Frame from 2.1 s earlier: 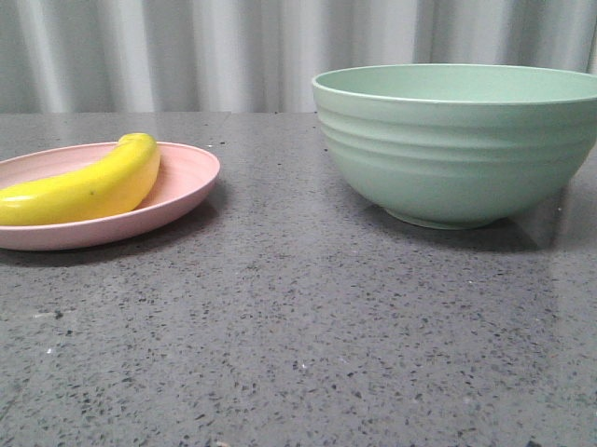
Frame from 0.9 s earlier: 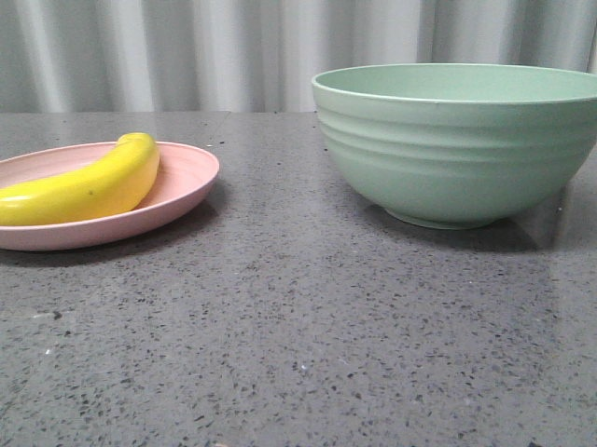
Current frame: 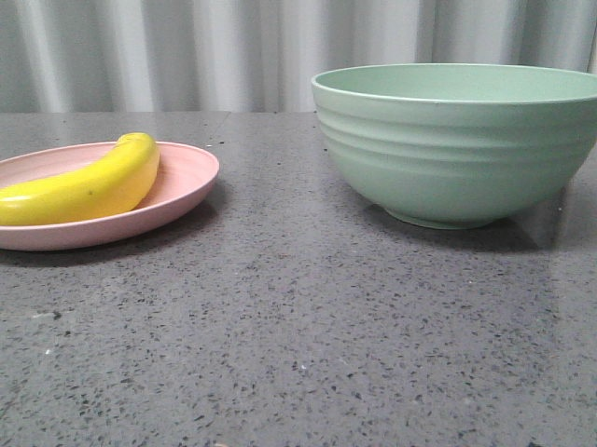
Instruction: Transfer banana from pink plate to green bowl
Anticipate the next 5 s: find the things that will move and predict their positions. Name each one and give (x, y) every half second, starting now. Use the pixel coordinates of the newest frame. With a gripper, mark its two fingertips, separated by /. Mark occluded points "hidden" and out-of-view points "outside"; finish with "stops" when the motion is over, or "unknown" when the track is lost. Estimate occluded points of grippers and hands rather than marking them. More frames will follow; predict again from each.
yellow banana: (80, 187) (80, 187) (80, 187) (80, 187) (80, 187) (80, 187) (79, 187) (76, 187) (56, 188) (60, 164) (113, 138)
left gripper: outside outside outside outside outside outside (55, 124)/(20, 110) (103, 215)/(54, 191) (95, 222)/(51, 199) (98, 207)/(54, 186) (162, 180)/(114, 166)

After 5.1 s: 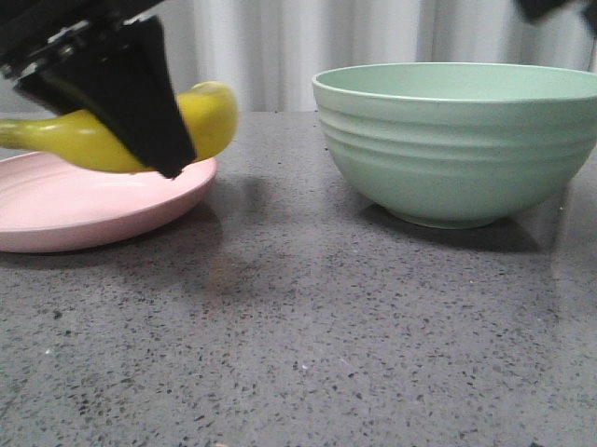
yellow banana: (123, 133) (167, 67) (170, 54) (162, 53) (162, 47) (165, 49) (173, 31) (246, 30) (360, 52) (460, 87) (462, 107)
left gripper: (175, 175)/(126, 162) (226, 115)/(180, 116) (229, 103)/(183, 107) (220, 102)/(175, 106) (228, 95)/(179, 100) (234, 62)/(180, 59) outside outside outside outside outside
right gripper: (532, 20)/(519, 4) (375, 38)/(365, 21) (330, 56)/(322, 36) (313, 73)/(308, 50) (302, 63)/(297, 39) (291, 51)/(286, 28) (294, 27)/(285, 10) (346, 10)/(330, 0) (427, 6)/(405, 0) (492, 6)/(470, 0) (479, 15)/(462, 7)

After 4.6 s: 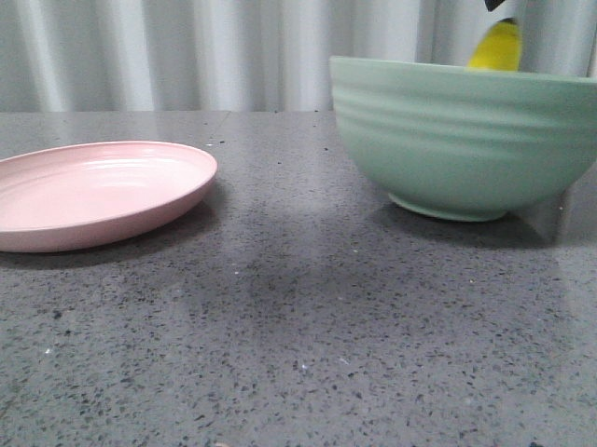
right gripper: (491, 10)/(476, 0) (477, 17)/(458, 9) outside outside outside outside outside outside outside outside outside

